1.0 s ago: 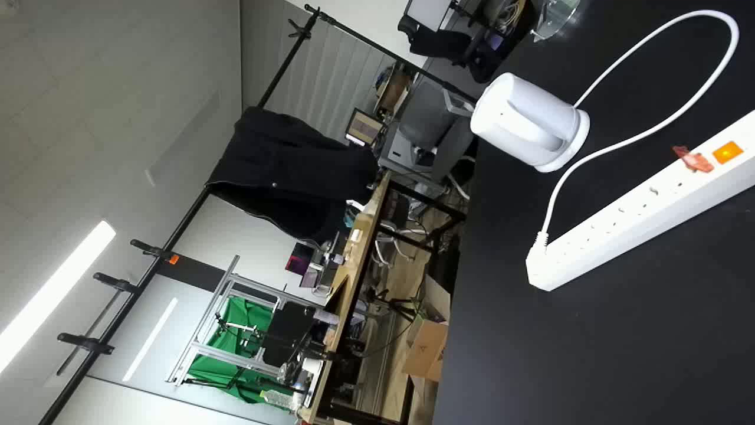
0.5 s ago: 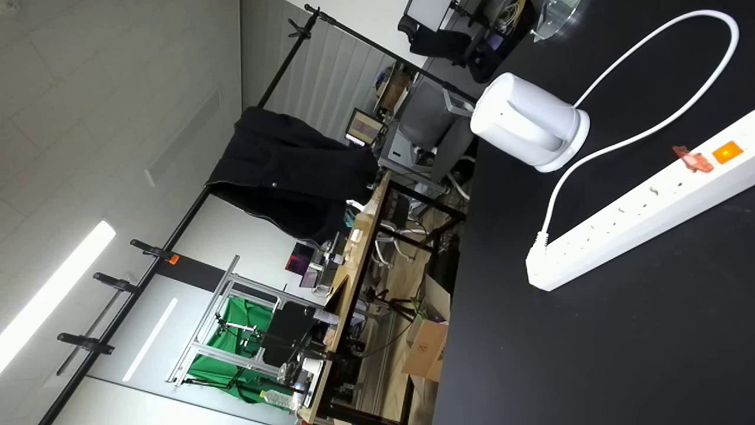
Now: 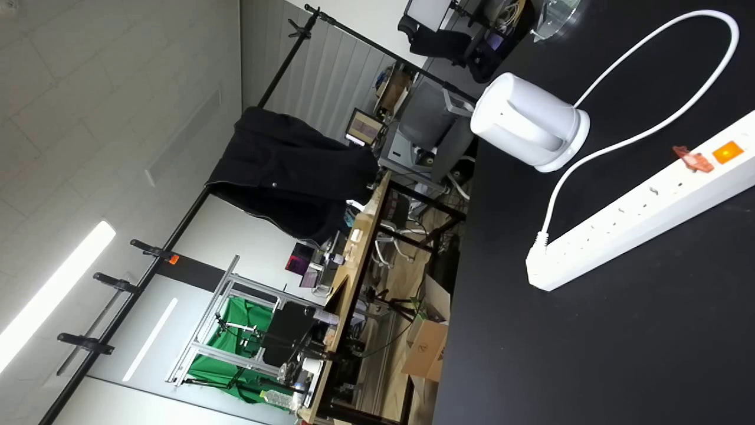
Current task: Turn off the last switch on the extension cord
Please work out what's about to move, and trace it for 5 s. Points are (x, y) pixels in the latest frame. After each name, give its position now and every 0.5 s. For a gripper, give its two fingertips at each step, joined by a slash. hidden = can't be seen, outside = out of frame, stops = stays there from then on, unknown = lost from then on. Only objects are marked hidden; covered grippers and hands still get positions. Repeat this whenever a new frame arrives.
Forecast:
black robot gripper: outside outside outside outside (525, 27)/(531, 20) (576, 70)/(582, 63) (596, 89)/(602, 81) (617, 94)/(623, 87) (661, 103)/(667, 96) (705, 112)/(711, 104) (723, 129)/(729, 122)

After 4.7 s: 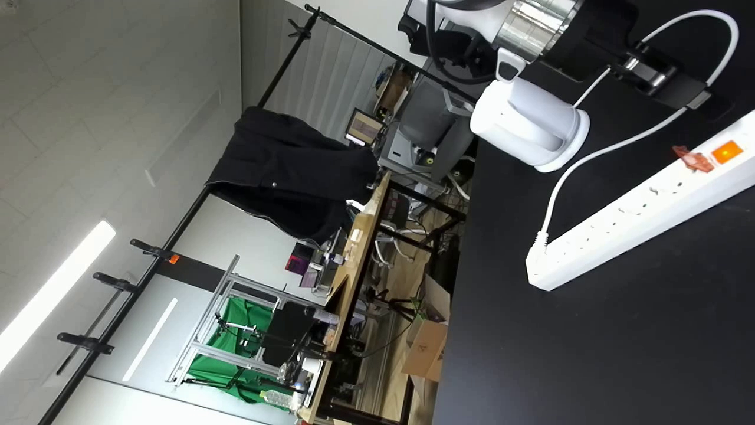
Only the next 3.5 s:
black robot gripper: (720, 114)/(725, 107) (725, 136)/(731, 129) (726, 153)/(733, 146) (720, 159)/(727, 152) (719, 158)/(727, 151) (714, 154)/(722, 147) (709, 150)/(718, 143) (705, 148)/(715, 141)

